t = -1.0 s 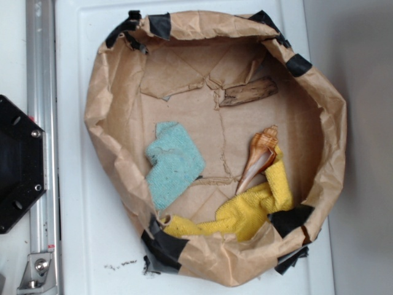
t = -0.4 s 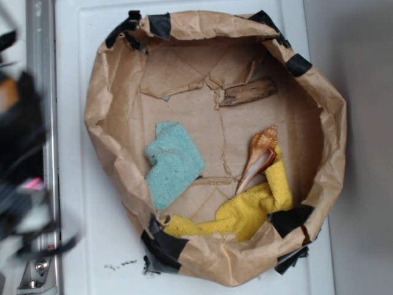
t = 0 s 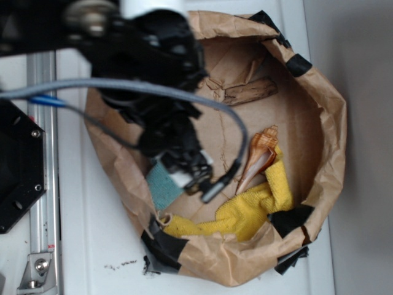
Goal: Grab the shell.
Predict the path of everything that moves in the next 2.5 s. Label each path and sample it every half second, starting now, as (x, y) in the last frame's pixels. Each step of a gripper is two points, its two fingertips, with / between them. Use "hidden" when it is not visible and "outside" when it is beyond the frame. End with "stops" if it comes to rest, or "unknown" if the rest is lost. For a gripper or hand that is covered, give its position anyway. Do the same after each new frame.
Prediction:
black robot gripper: (120, 120)/(159, 162) (191, 123)/(230, 157) (219, 130)/(256, 160) (226, 133)/(264, 164) (235, 132)/(270, 160) (244, 134)/(270, 153)

